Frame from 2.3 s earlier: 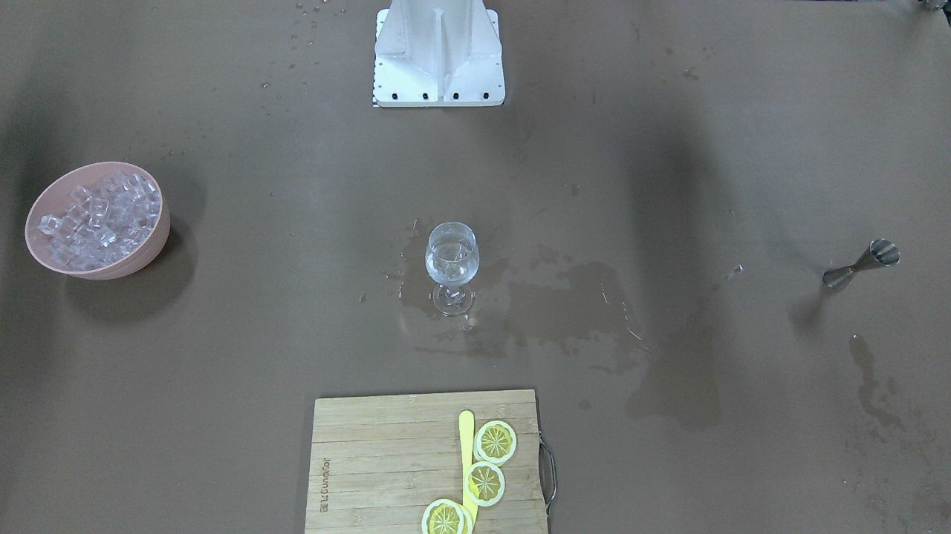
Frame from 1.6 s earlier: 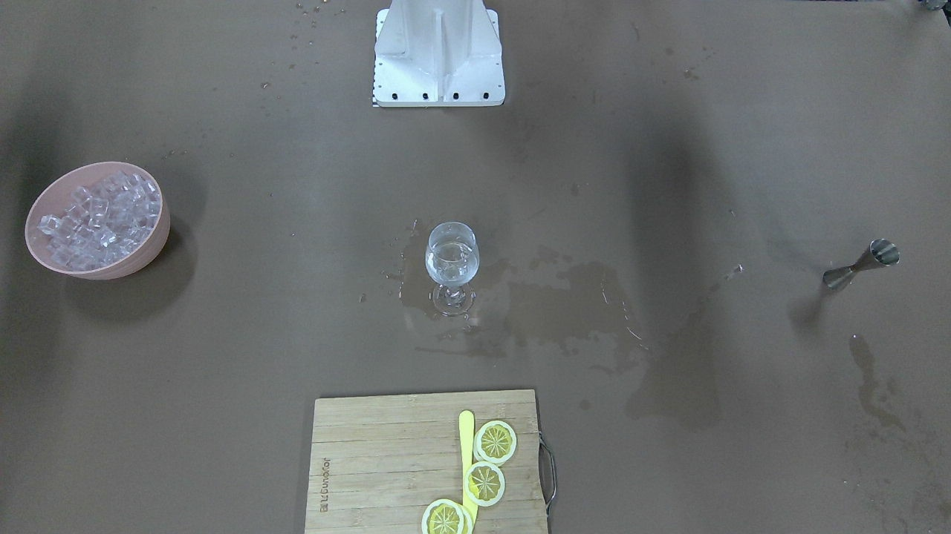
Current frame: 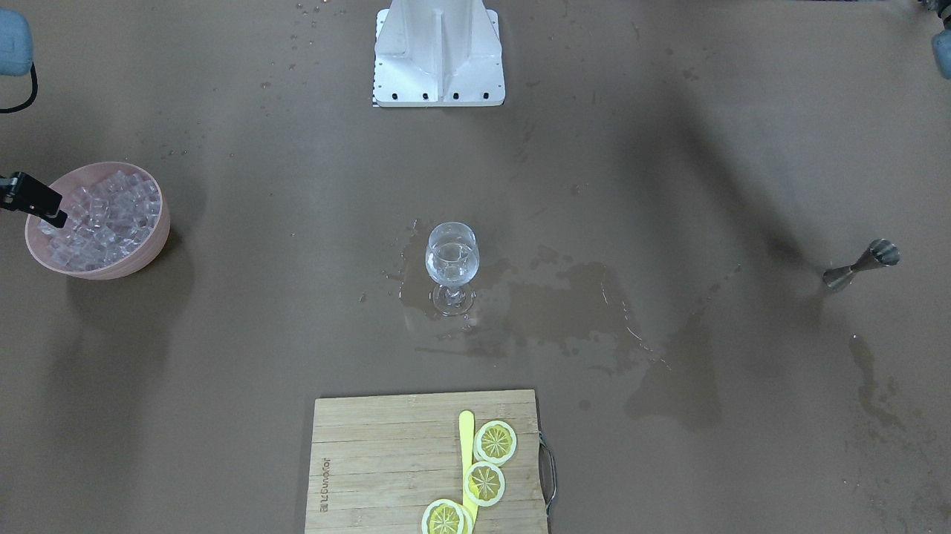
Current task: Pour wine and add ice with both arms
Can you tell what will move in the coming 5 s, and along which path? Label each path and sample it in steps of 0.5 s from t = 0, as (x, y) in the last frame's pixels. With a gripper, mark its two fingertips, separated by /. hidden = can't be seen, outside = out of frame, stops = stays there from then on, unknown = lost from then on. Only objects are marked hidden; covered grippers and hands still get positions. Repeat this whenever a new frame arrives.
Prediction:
robot's left gripper: outside outside/(950, 179) outside/(935, 174) outside/(935, 184) outside/(933, 191) (946, 224)/(898, 209) (925, 229)/(879, 216) (906, 236)/(861, 224) (903, 252)/(858, 240) (904, 262)/(858, 252) (902, 273)/(856, 265)
robot's right gripper: (62, 222)/(0, 217) (74, 219)/(22, 215) (97, 219)/(46, 215) (103, 226)/(58, 221) (122, 232)/(78, 227) (122, 233)/(77, 228) (113, 232)/(74, 226) (115, 233)/(77, 228) (114, 236)/(77, 231) stops

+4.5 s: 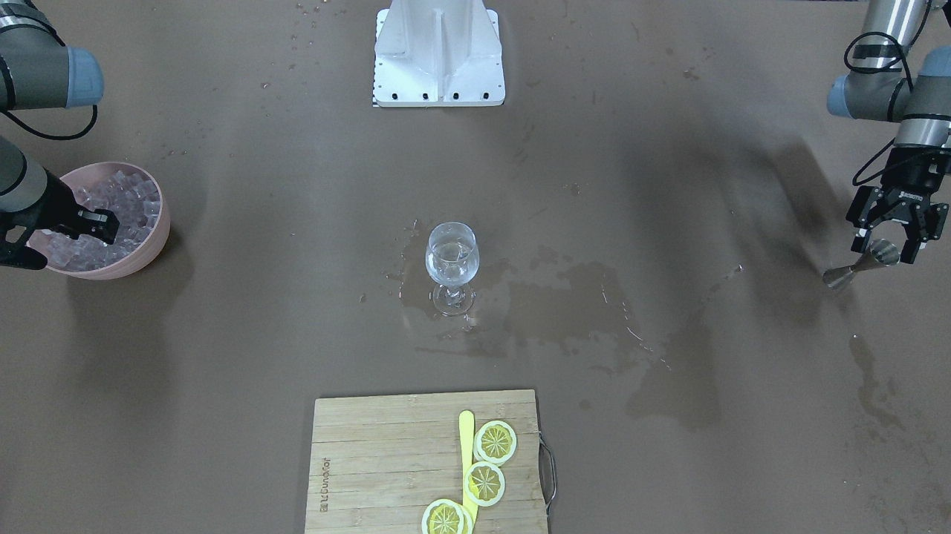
steel jigger: (863, 264) (863, 264) (863, 264) (863, 264) (863, 264) (863, 264) (865, 264) (866, 265) (868, 266) (864, 266) (845, 271)
robot's left gripper: (903, 263)/(858, 253) (902, 273)/(856, 265) (887, 273)/(842, 264) (883, 271)/(841, 263) (877, 275)/(841, 268) (871, 279)/(840, 273) (871, 280)/(845, 275) (870, 280)/(848, 276) (864, 281)/(850, 278) (860, 280)/(850, 278) (849, 281)/(839, 278)

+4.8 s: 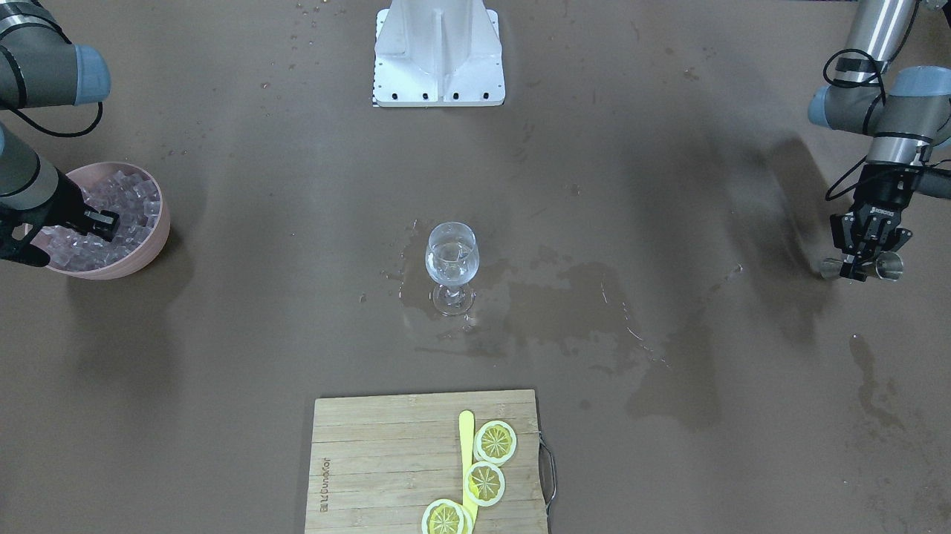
steel jigger: (862, 267) (818, 277) (774, 288) (726, 294) (659, 280) (604, 270) (562, 263) (533, 250) (517, 238) (507, 234) (504, 236)
clear ice cube: (85, 240) (84, 240) (83, 239) (79, 239) (65, 239) (52, 240) (40, 243) (29, 239) (18, 234) stops
robot's left gripper: (856, 281)/(846, 278) (829, 287)/(819, 283) (771, 312)/(759, 307) (720, 311)/(707, 306) (658, 302)/(644, 296) (589, 293)/(574, 286) (564, 290)/(550, 284) (538, 273)/(527, 269) (519, 257)/(511, 255) (508, 253)/(502, 252) (507, 256)/(503, 255)
robot's right gripper: (112, 236)/(87, 230) (107, 236)/(92, 232) (108, 236)/(93, 232) (102, 231)/(86, 228) (87, 232)/(71, 229) (68, 238)/(52, 235) (59, 242)/(42, 239) (58, 239)/(41, 236) (48, 234)/(32, 231) (35, 231)/(18, 227) (39, 233)/(23, 229)

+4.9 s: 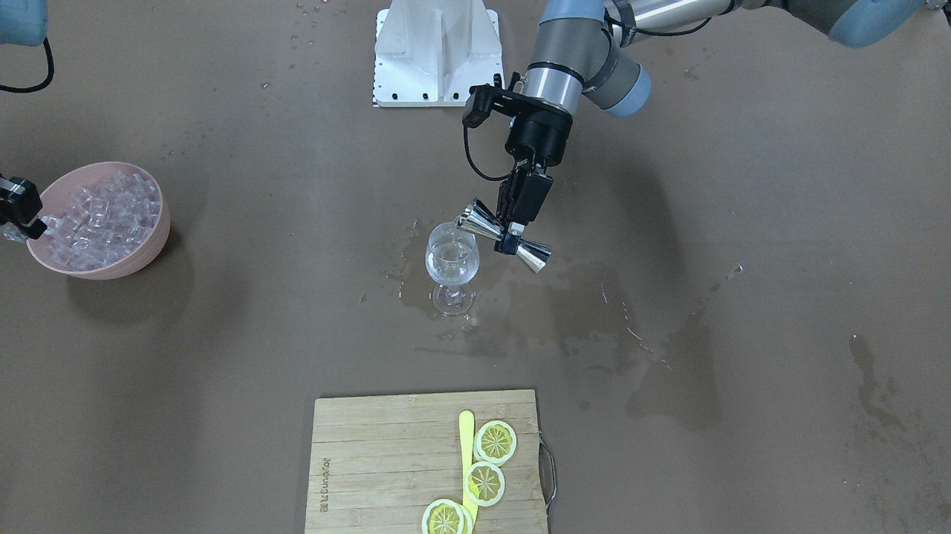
steel jigger: (504, 236) (506, 240) (509, 245) (507, 245) (504, 243) (522, 245) (564, 251) (650, 264) (748, 280) (840, 276) (879, 276)
clear ice cube: (13, 231) (16, 233) (19, 234) (43, 236) (75, 238) (122, 234) (185, 223) (282, 219) (390, 217) (437, 211) (448, 214)
robot's left gripper: (507, 255)/(502, 255) (513, 259)/(510, 260) (513, 263)/(510, 264) (508, 263)/(507, 264) (506, 263)/(507, 265) (508, 255)/(505, 257) (565, 267)/(555, 266) (649, 297)/(634, 294) (743, 302)/(728, 299) (849, 289)/(836, 287) (882, 288)/(869, 285)
robot's right gripper: (39, 233)/(22, 228) (40, 235)/(23, 230) (43, 235)/(25, 231) (53, 238)/(35, 235) (87, 242)/(68, 240) (147, 239)/(127, 238) (204, 228)/(183, 229) (294, 216)/(274, 218) (404, 223)/(385, 226) (454, 212)/(436, 214) (459, 218)/(441, 220)

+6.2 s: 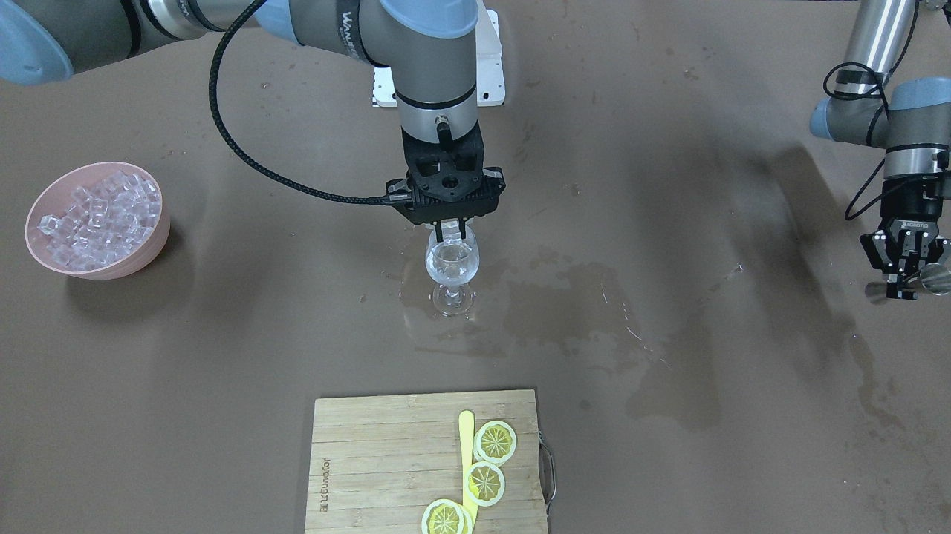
steel jigger: (911, 286) (901, 287) (893, 288) (890, 288) (886, 289) (883, 288) stops
clear ice cube: (450, 233) (451, 249) (452, 260) stops
robot's left gripper: (908, 300)/(895, 299) (898, 302)/(885, 301) (889, 303)/(877, 302) (887, 303)/(875, 302) (884, 302)/(872, 301) (887, 302)/(866, 300) (896, 296)/(856, 293) (906, 253)/(855, 246) (928, 224)/(880, 217) outside/(942, 214) outside
robot's right gripper: (460, 238)/(441, 241) (473, 239)/(428, 246) (419, 264)/(344, 274) (177, 272)/(95, 289) outside outside outside outside stops

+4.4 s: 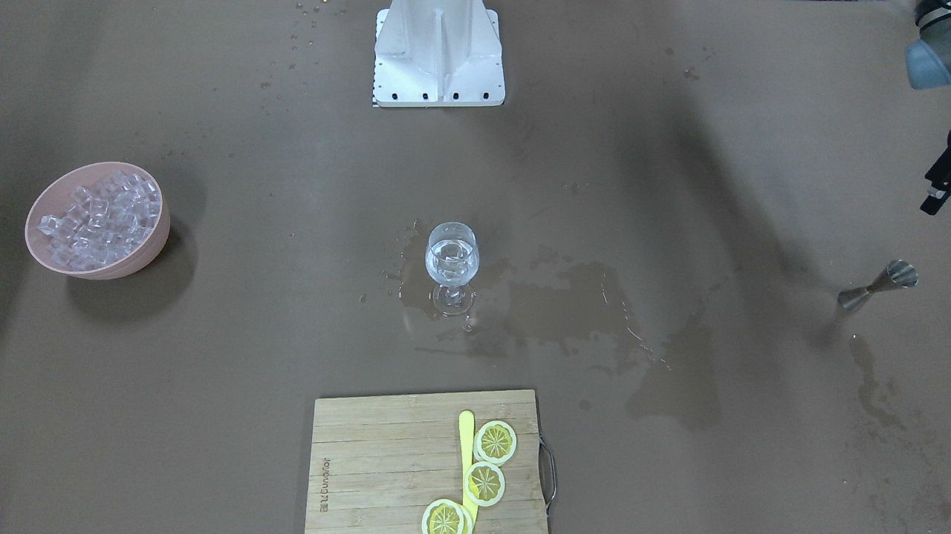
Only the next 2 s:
robot's left gripper: outside/(928, 213) outside outside outside outside

